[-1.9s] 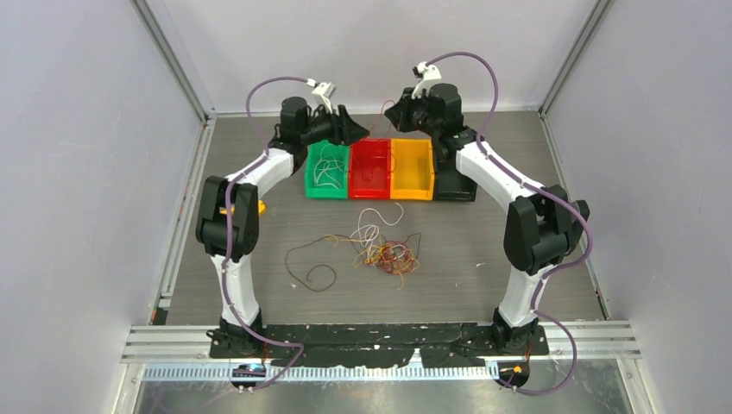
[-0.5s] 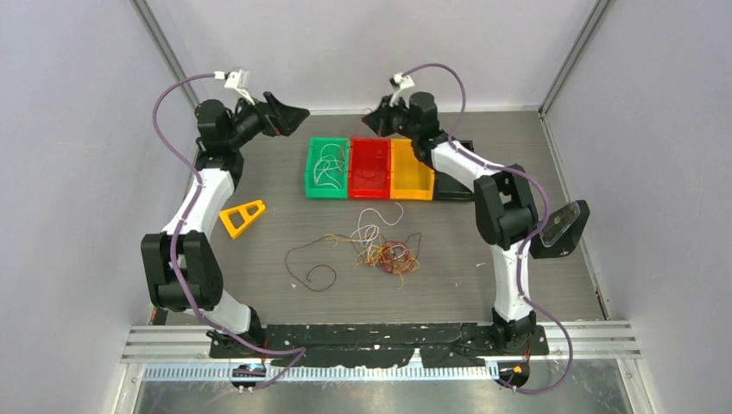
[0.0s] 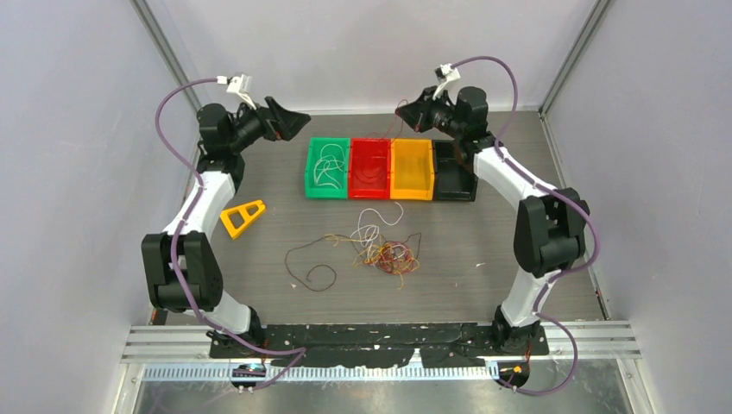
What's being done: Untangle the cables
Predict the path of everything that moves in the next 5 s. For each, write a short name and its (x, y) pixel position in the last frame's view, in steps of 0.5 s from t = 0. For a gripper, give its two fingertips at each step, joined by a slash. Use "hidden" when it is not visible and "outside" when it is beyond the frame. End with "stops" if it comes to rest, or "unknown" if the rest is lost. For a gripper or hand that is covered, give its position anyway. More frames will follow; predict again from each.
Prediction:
thin red cable: (375, 156) (374, 163) (370, 170) (366, 175) stops
white cable: (375, 231) (375, 231) (375, 231) (375, 231) (375, 231) (375, 231) (375, 231) (375, 231) (384, 226) (380, 223) (362, 223)
yellow cable: (372, 250) (372, 250) (372, 250) (372, 250) (372, 250) (372, 250) (372, 250) (373, 252) (367, 232) (346, 212) (312, 196)
yellow cable: (395, 261) (395, 261) (395, 261) (395, 261) (395, 261) (395, 261) (395, 261) (395, 262) (413, 255) (423, 249) (425, 244)
bunched red cable: (395, 256) (395, 256) (395, 256) (395, 256) (395, 256) (395, 256) (395, 256) (396, 258) (414, 254) (427, 252) (432, 254)
robot's left gripper: (288, 113)/(309, 115) (287, 115)/(308, 117) (287, 121)/(307, 122) (286, 123)/(306, 125) (285, 125)/(305, 128) (287, 133)/(307, 141) (357, 231)/(364, 251) (374, 248)/(377, 251) (344, 216)/(345, 217) (269, 180)/(269, 180) (206, 148)/(207, 148)
robot's right gripper: (397, 112)/(397, 112) (394, 129)/(395, 128) (377, 132)/(377, 132) (372, 154)/(373, 152) (372, 166)/(389, 148) (376, 161)/(387, 147) (409, 246)/(419, 234) (393, 255)/(403, 244) (413, 250)/(413, 250) (455, 258)/(455, 257) (468, 257)/(468, 257)

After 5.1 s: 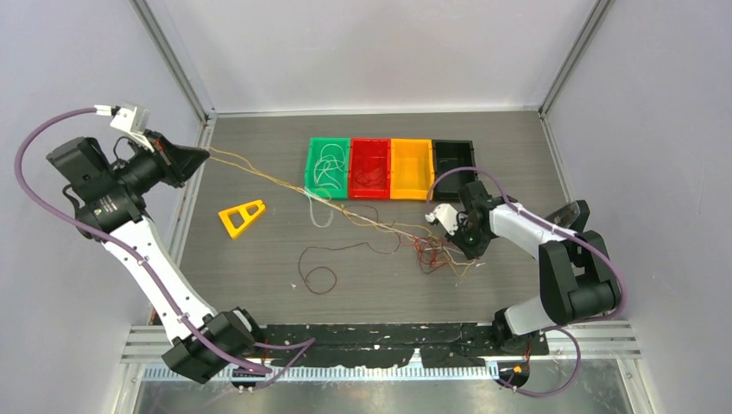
white cable: (360, 223) (367, 243) (380, 262) (380, 258) (364, 224) (327, 181) (368, 262) (385, 261) (380, 257) (348, 233) (311, 209)
yellow cable: (309, 194) (345, 248) (376, 292) (377, 291) (381, 278) (402, 224) stops
yellow cable: (426, 244) (412, 254) (396, 262) (400, 263) (424, 257) (452, 251) (453, 256) stops
bunched red cable: (432, 254) (428, 258) (422, 262) (425, 261) (438, 256) (458, 255) (460, 260) (459, 261) (458, 262) stops
dark brown cable: (348, 252) (347, 257) (347, 262) (347, 263) (351, 260) (369, 253) (372, 259) stops
robot's left gripper: (207, 150)/(208, 150) (313, 254)/(313, 255) (319, 229)/(323, 258) (338, 222)/(337, 241) (272, 129)/(273, 130) (206, 93)/(207, 94) (256, 222)/(266, 244) (361, 262)/(360, 284) (395, 270)/(396, 279) (340, 206)/(341, 207) (285, 158)/(285, 159)
robot's right gripper: (470, 257)/(471, 257) (450, 252)/(460, 233) (425, 264)/(431, 240) (420, 264)/(428, 246) (440, 252)/(440, 250) (455, 251)/(456, 249) (456, 257)/(457, 255) (454, 257)/(455, 256) (451, 258)/(452, 257) (454, 262)/(457, 256) (454, 266)/(461, 254)

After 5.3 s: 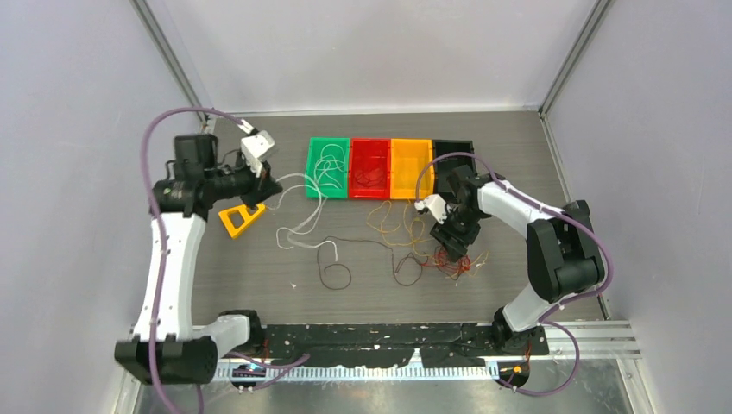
white cable: (301, 214) (294, 231) (291, 231) (288, 231) (289, 238) (290, 236) (292, 233) (289, 230) (291, 231) (292, 234) (291, 242)
robot's left gripper: (283, 187)/(283, 188) (269, 222)/(285, 233) (274, 207)/(294, 223) (277, 213)/(295, 222) (287, 235)/(307, 242) (287, 209)/(302, 233) (280, 210)/(292, 235) (267, 189)/(282, 215) (286, 217)/(296, 239) (298, 239)/(304, 252) (302, 247)/(302, 248)
robot's right gripper: (453, 260)/(461, 248) (452, 259)/(459, 247) (451, 261)/(458, 249) (450, 258)/(458, 246) (437, 246)/(446, 232) (435, 249)/(443, 236) (435, 251)/(443, 237) (437, 257)/(445, 244) stops

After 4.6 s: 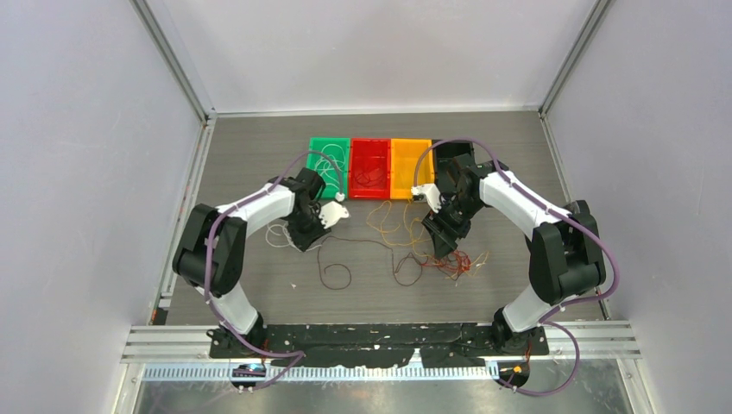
white cable: (293, 234) (291, 245) (292, 241) (293, 242) (295, 242) (302, 234) (314, 192) (318, 158) (322, 163) (327, 159) (329, 163)
robot's left gripper: (303, 245)/(305, 249) (301, 237)/(302, 238) (299, 237)/(309, 253) (317, 239)/(332, 257) (320, 251)/(322, 252) (320, 236)/(321, 237) (319, 140)/(319, 140) (323, 113)/(324, 113) (332, 122)/(332, 122) (329, 86)/(330, 86) (329, 139)/(330, 139)

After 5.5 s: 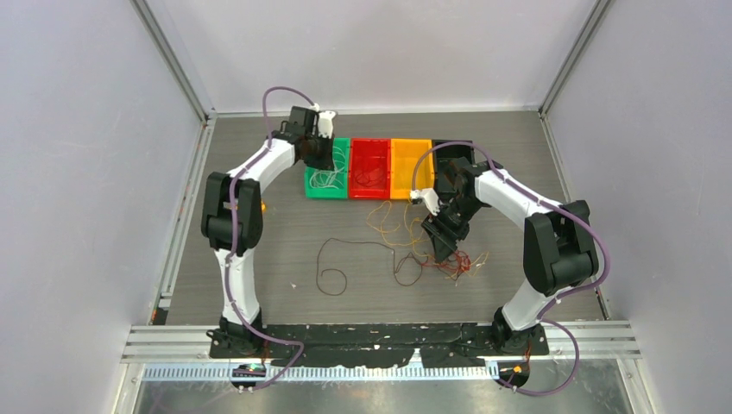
yellow cable: (399, 225) (399, 225) (399, 225) (400, 228) (403, 233) (403, 233) (403, 233) (376, 188) (351, 150) (336, 130) (385, 148)
yellow cable: (453, 260) (453, 260) (453, 260) (453, 260) (453, 260) (453, 260) (452, 259) (430, 255) (417, 256) stops
bunched red cable: (453, 262) (453, 262) (453, 262) (453, 262) (453, 262) (453, 262) (452, 261) (440, 258) (431, 258) stops
robot's left gripper: (332, 167)/(333, 167) (319, 140)/(342, 145) (305, 158)/(329, 186) (379, 223)/(395, 241) (409, 218)/(424, 225) (394, 212)/(413, 219) (413, 219)/(415, 219) (368, 159)/(369, 160) (314, 93)/(315, 94) (310, 63)/(311, 64) (387, 111)/(388, 111)
robot's right gripper: (438, 261)/(445, 249) (438, 257)/(445, 246) (454, 257)/(465, 241) (453, 258)/(465, 248) (450, 259)/(461, 251) (451, 261)/(462, 253) (452, 261)/(462, 253) (458, 268)/(466, 262) (468, 267)/(469, 266) (475, 270)/(481, 263) (452, 201)/(465, 178)

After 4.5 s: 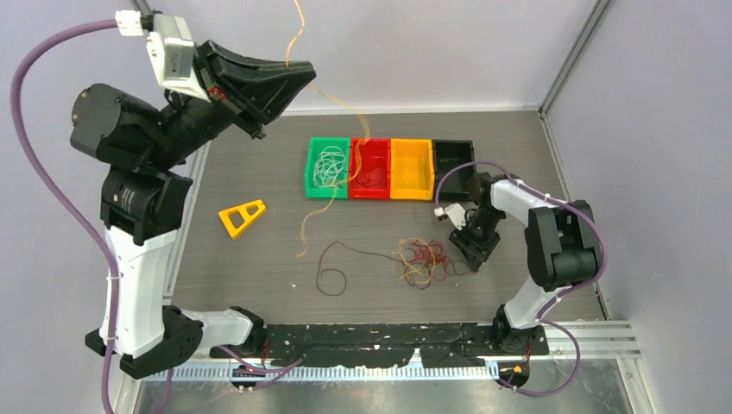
yellow cable: (335, 128) (390, 150) (403, 144) (402, 158) (402, 163) (405, 155) (410, 146) (418, 152) (420, 156) (415, 153) (411, 151)
robot's left gripper: (313, 65)/(314, 66) (391, 112)/(392, 113) (401, 102)/(401, 103) (370, 99)/(371, 99) (398, 157)/(399, 159) (338, 153)/(354, 172) (323, 154)/(343, 175) (317, 157)/(339, 177) (316, 161)/(338, 177) (311, 163)/(334, 177) (306, 167)/(329, 180)
robot's right gripper: (473, 270)/(481, 261) (449, 198)/(463, 174) (410, 170)/(423, 151) (403, 146)/(403, 146) (401, 121)/(401, 121) (418, 94)/(419, 94) (419, 92)/(420, 92) (429, 104)/(429, 104) (427, 113)/(428, 112) (420, 86)/(421, 86) (413, 105)/(413, 105)

